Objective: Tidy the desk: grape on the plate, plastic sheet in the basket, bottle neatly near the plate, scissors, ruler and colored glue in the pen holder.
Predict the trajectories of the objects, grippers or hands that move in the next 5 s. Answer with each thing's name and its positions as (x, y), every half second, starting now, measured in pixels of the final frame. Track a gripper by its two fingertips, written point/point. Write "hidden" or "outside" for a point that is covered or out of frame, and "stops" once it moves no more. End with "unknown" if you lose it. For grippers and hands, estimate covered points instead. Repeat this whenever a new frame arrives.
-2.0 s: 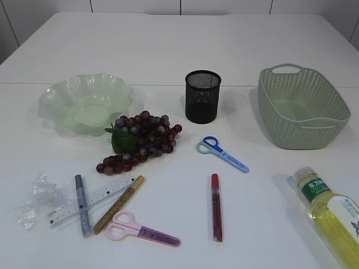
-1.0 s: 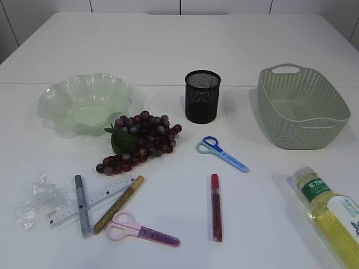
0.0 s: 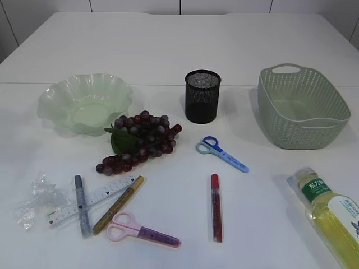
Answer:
bunch of purple grapes with leaf: (140, 141) (140, 141) (140, 141) (140, 141) (140, 141) (140, 141) (141, 142) (144, 134) (147, 112) (148, 84) (141, 56)
robot's left gripper: outside (54, 19)/(77, 32) (110, 77)/(123, 91) (139, 99)/(150, 116) (142, 103)/(153, 121) (137, 120)/(147, 137) (139, 132)/(145, 143) (144, 122)/(148, 128) (144, 99)/(150, 103) (144, 73)/(151, 77) (135, 41)/(143, 45)

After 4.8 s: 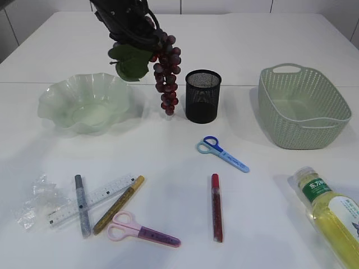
bunch of purple grapes with leaf: (149, 66) (125, 34) (95, 22) (65, 33) (60, 59) (65, 75) (70, 91) (77, 99) (85, 104) stops
robot's left gripper: (142, 53)/(149, 56) (115, 15)/(124, 20) outside/(89, 3) (49, 15)/(59, 17) (49, 49)/(59, 51) (50, 60)/(60, 61) (62, 84)/(71, 86) (68, 96)/(78, 97) (66, 94)/(84, 95) (65, 77)/(85, 79) (44, 49)/(69, 50)

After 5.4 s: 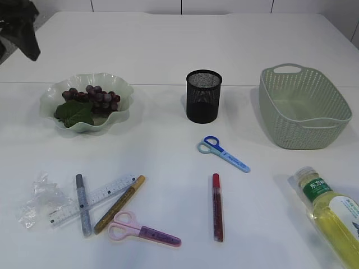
crumpled clear plastic sheet: (42, 202) (42, 202) (42, 202) (42, 202) (42, 202) (42, 202) (42, 204) (42, 199) (44, 195) (46, 191) (46, 190)
robot's left gripper: (6, 54)/(35, 55) outside outside/(9, 177) (3, 185)/(31, 191) (12, 193)/(39, 199) (20, 199)/(45, 205) (20, 201)/(45, 208) (21, 204)/(44, 211) (24, 198)/(46, 205) (30, 198)/(42, 203) (34, 203)/(34, 204)

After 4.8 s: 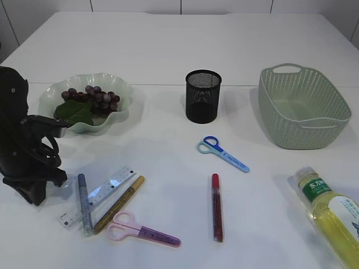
crumpled clear plastic sheet: (48, 189) (43, 192) (41, 183) (46, 163) (76, 136) (121, 111) (156, 92) (189, 82) (211, 72) (233, 62) (243, 56)
robot's left gripper: (35, 201)/(37, 201) (30, 208)/(30, 208) (26, 200)/(26, 200) (26, 176)/(26, 176) (72, 163)/(72, 163) (119, 135)/(119, 135) (162, 130)/(162, 130) (191, 109)/(191, 109) (219, 87)/(219, 87) (241, 84)/(241, 84) (243, 84)/(243, 84)
robot's right gripper: outside outside outside outside outside outside (300, 105)/(321, 128) (271, 62)/(282, 90) (266, 34)/(270, 65) (266, 26)/(269, 59) (264, 29)/(268, 62)

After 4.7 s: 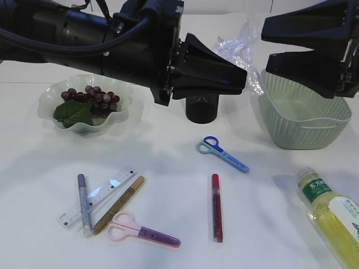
crumpled clear plastic sheet: (242, 57) (244, 55) (244, 54) (249, 57) (263, 53) (272, 50) (273, 49) (274, 49) (274, 49) (267, 58) (281, 62)
robot's left gripper: (242, 84)/(242, 84) (243, 82)/(243, 82) (244, 79)/(244, 79) (247, 81)/(247, 81) (269, 73)/(269, 73) (275, 72)/(275, 72) (275, 72)/(275, 72) (274, 73)/(275, 72) (264, 94)/(279, 70) (186, 128)/(203, 121) (113, 82)/(135, 82)
robot's right gripper: (265, 30)/(268, 61) (264, 29)/(270, 63) (259, 31)/(264, 64) (253, 31)/(261, 60) (253, 28)/(261, 58) (254, 27)/(261, 55) (256, 39)/(259, 50) (256, 41)/(257, 46) (256, 42)/(257, 47) (255, 50)/(256, 55) (262, 63)/(265, 66)

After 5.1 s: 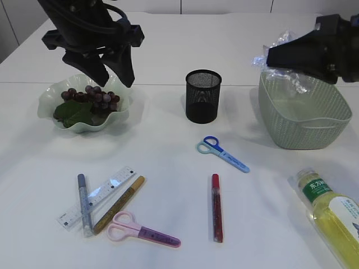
crumpled clear plastic sheet: (284, 63) (297, 52) (325, 62) (322, 66) (304, 93) (294, 105) stops
robot's left gripper: (109, 82)/(131, 83) (102, 80)/(123, 82) (96, 78)/(117, 81) stops
robot's right gripper: (270, 58)/(273, 61) (286, 48)/(290, 48) (317, 60)/(322, 60) (315, 71)/(320, 71) (303, 78)/(328, 77) (309, 72)/(340, 71) (320, 63)/(355, 64) outside outside outside outside

